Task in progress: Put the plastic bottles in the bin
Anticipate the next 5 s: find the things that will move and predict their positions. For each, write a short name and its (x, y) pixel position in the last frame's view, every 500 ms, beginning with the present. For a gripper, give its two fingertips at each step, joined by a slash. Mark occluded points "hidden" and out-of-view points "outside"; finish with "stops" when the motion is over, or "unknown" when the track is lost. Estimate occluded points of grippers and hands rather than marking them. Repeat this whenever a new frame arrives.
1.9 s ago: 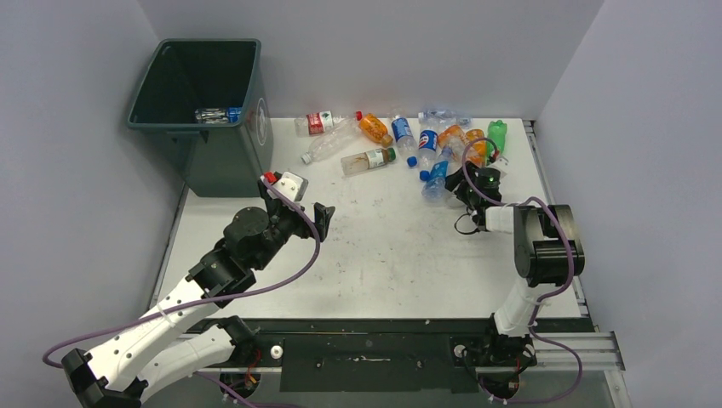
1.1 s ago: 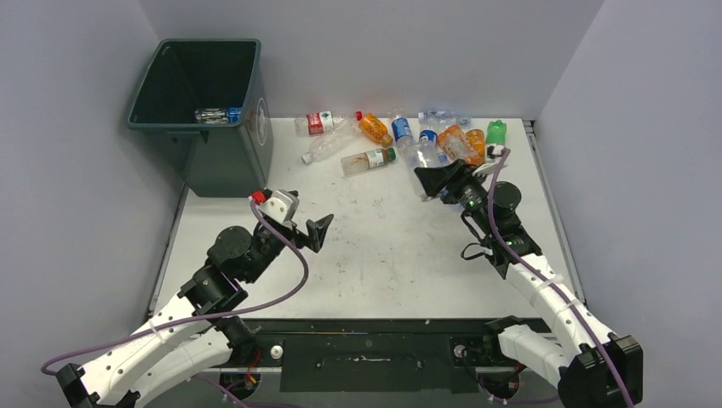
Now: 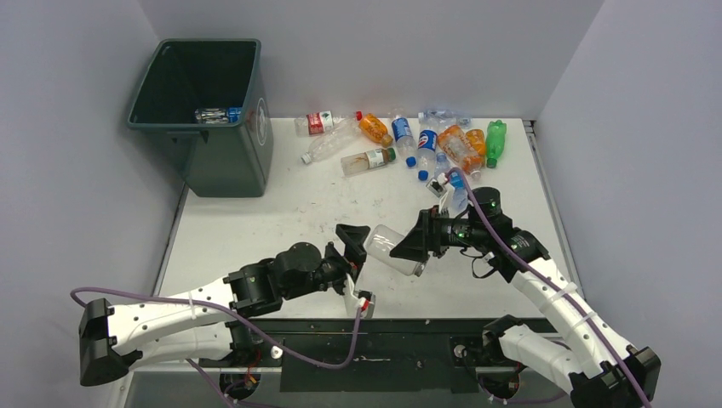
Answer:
clear jar with silver lid: (395, 249) (392, 257) (390, 254) (387, 247) (386, 237) (386, 226) (395, 224) (405, 222) (404, 229) (399, 230) (393, 231)
robot's left gripper: (370, 230)/(363, 262) (384, 234)/(376, 265) (382, 235)/(378, 258) (377, 233)/(387, 262) (378, 225)/(387, 249) (386, 225)/(394, 248) (389, 220)/(398, 242) (377, 222)/(388, 260) (345, 171)/(363, 205) (398, 201)/(413, 230) (397, 203)/(410, 228)
robot's right gripper: (392, 253)/(403, 246) (383, 260)/(394, 251) (379, 257)/(393, 243) (457, 238)/(469, 202) (421, 233)/(432, 202) (398, 224)/(406, 196) (372, 228)/(378, 209) (383, 230)/(392, 208) (383, 244)/(396, 218) (376, 251)/(387, 223) (374, 250)/(384, 222)

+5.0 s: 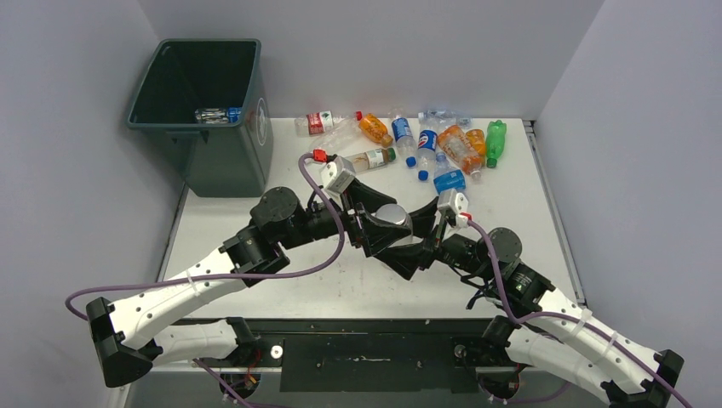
clear jar with silver lid: (393, 231) (393, 232) (392, 234) (368, 210) (262, 90) hidden hidden hidden hidden hidden hidden
robot's left gripper: (397, 202)/(410, 228) (399, 202)/(409, 221) (401, 206)/(411, 225) (387, 195)/(398, 214) (213, 48)/(242, 46) (182, 39)/(217, 28) (275, 21)/(325, 21) (312, 175)/(345, 188) (299, 193)/(331, 206) stops
robot's right gripper: (374, 249)/(384, 222) (373, 250)/(382, 224) (373, 254)/(384, 224) (378, 252)/(391, 218) (395, 254)/(411, 221) (387, 247)/(408, 224) (399, 223)/(427, 213) (437, 194)/(465, 207) (456, 178)/(480, 195) (449, 180)/(473, 195) (447, 188)/(459, 197)

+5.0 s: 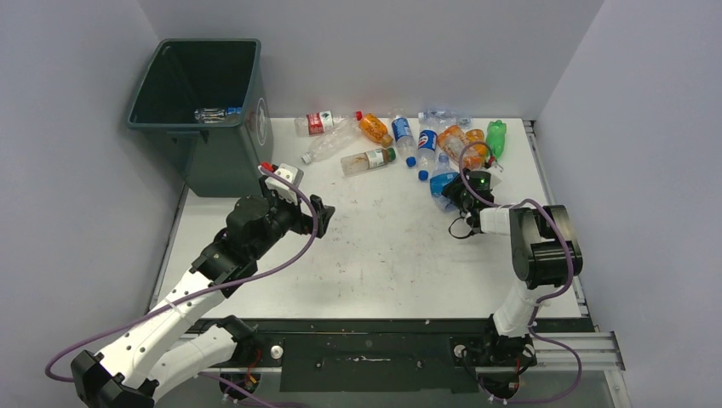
large clear bottle with blue label: (444, 185) (439, 189) (400, 197) (374, 212) (368, 211) (375, 212) (383, 214) (389, 220) (392, 226) (390, 226) (363, 187)
robot's left gripper: (301, 194)/(334, 207) (301, 193)/(334, 207) (315, 195)/(344, 210) (344, 198)/(363, 210) (367, 211)/(369, 213) (377, 211)/(377, 212) (383, 216)/(383, 218) (383, 202)/(385, 223) (368, 156)/(380, 187) (387, 186)/(396, 205) (379, 176)/(387, 187)
robot's right gripper: (447, 188)/(459, 197) (445, 198)/(450, 202) (417, 197)/(421, 198) (386, 225)/(389, 221) (379, 229)/(384, 221) (380, 240)/(393, 215) (372, 246)/(383, 222) (376, 242)/(381, 232) (383, 242)/(389, 232) (381, 244)/(388, 234) (378, 249)/(395, 225)

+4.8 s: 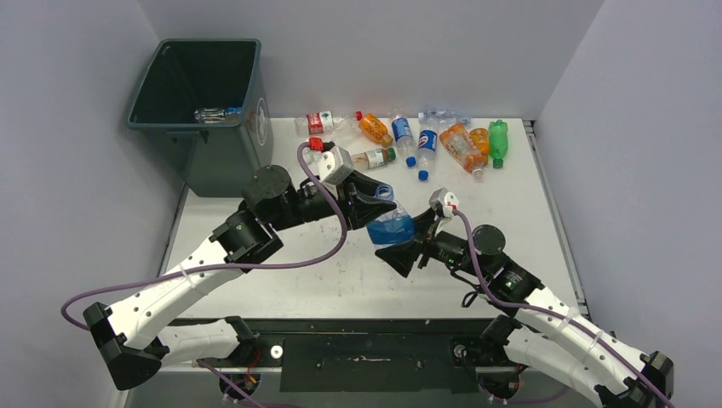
large clear bottle with blue label: (390, 223) (306, 123) (213, 57) (238, 97) (234, 110) stops
robot's left gripper: (390, 189)/(395, 201) (259, 76)/(274, 79) (167, 23)/(183, 18) (185, 15)/(232, 2) (303, 72)/(348, 87) (295, 189)/(330, 204) (280, 199)/(316, 210) stops
robot's right gripper: (376, 250)/(391, 227) (399, 244)/(418, 219) (404, 239)/(427, 219) (403, 238)/(429, 220) (411, 211)/(442, 213) (429, 185)/(455, 199) (494, 156)/(512, 180) (468, 157)/(488, 176) (464, 164)/(484, 178) (466, 163)/(481, 173) (468, 169)/(476, 174)

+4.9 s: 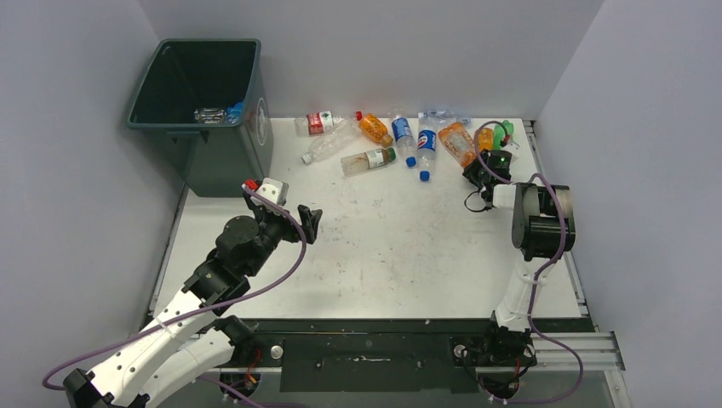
large bottle with orange label: (460, 148) (453, 136) (446, 125) (390, 187) (372, 220) (372, 219) (369, 214) (373, 222) (372, 227) (374, 242) (383, 242)
robot's left gripper: (285, 198)/(320, 209) (284, 198)/(319, 209) (284, 195)/(319, 207) (336, 205)/(357, 243) (363, 203)/(362, 235) (369, 205)/(369, 214) (374, 213)/(380, 225) (382, 235)/(383, 245) (381, 237)/(381, 249) (383, 242)/(384, 256) (381, 231)/(384, 268)
robot's right gripper: (468, 169)/(476, 174) (452, 170)/(460, 175) (456, 161)/(466, 166) (415, 220)/(425, 218) (406, 234)/(415, 230) (407, 235)/(419, 230) (424, 232)/(443, 211) (403, 225)/(412, 198) (357, 245)/(364, 221) (359, 240)/(367, 213) (368, 228)/(374, 211)

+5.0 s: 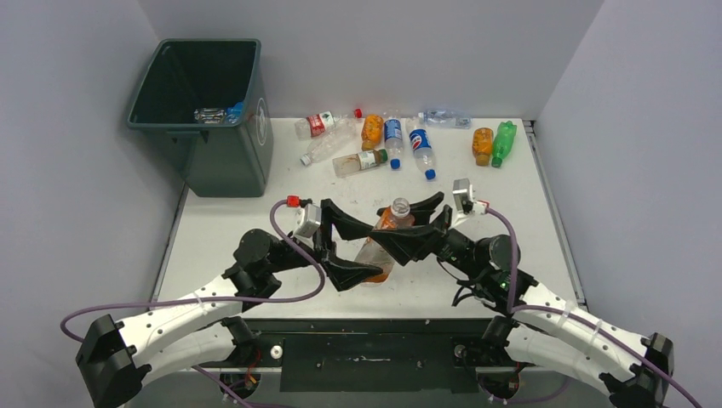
large bottle with orange label: (384, 242) (391, 236) (393, 233) (390, 229) (395, 226) (405, 226) (402, 228) (400, 228) (400, 228) (397, 224) (369, 199)
robot's left gripper: (379, 231)/(383, 268) (390, 258)/(392, 271) (388, 254)/(389, 264) (387, 253)/(388, 262) (385, 240)/(387, 279) (341, 180)/(360, 225) (402, 174)/(421, 207) (409, 181)/(425, 208) (415, 181)/(425, 199) (423, 190)/(426, 197) (390, 165)/(397, 174)
robot's right gripper: (371, 228)/(378, 210) (384, 223)/(390, 205) (376, 235)/(385, 209) (371, 241)/(380, 217) (376, 233)/(379, 226) (394, 231)/(398, 224) (390, 236)/(394, 229) (390, 236)/(394, 230) (390, 236)/(394, 229) (389, 236)/(394, 229) (397, 246)/(415, 215)

